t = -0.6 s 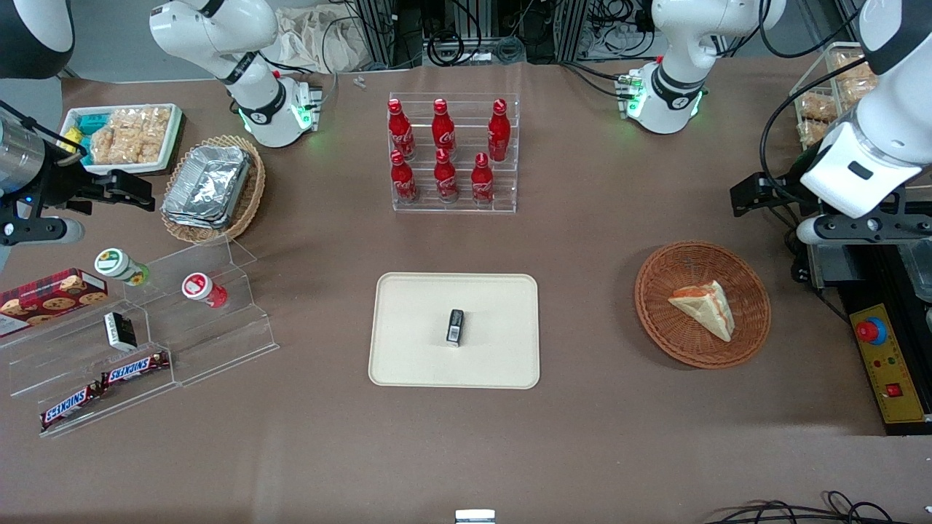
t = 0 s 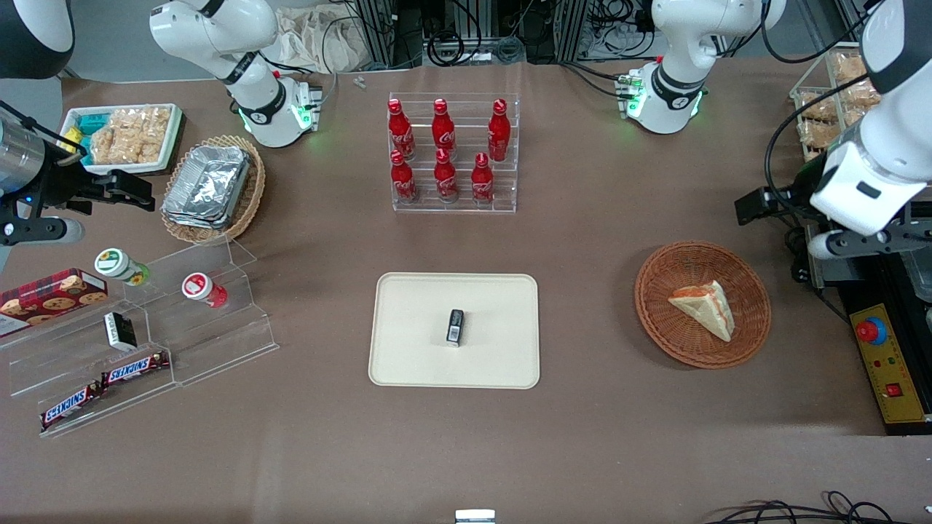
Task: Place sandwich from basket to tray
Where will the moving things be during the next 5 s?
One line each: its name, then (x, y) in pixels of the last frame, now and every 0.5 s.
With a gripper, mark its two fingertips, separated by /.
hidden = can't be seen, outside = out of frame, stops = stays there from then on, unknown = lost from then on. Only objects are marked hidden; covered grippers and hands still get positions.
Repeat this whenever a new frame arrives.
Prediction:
triangular sandwich: (706, 307) (706, 307) (706, 307) (710, 308) (695, 305) (617, 289) (554, 312) (511, 335) stops
gripper: (741, 231)/(799, 222) (734, 290)/(769, 260) (712, 313)/(736, 283) (701, 316)/(715, 297) (715, 301)/(722, 292) (625, 279)/(634, 275) (547, 304)/(556, 301) (505, 328)/(514, 328) (506, 332)/(521, 332) (509, 327)/(551, 319) (589, 286)/(640, 278)

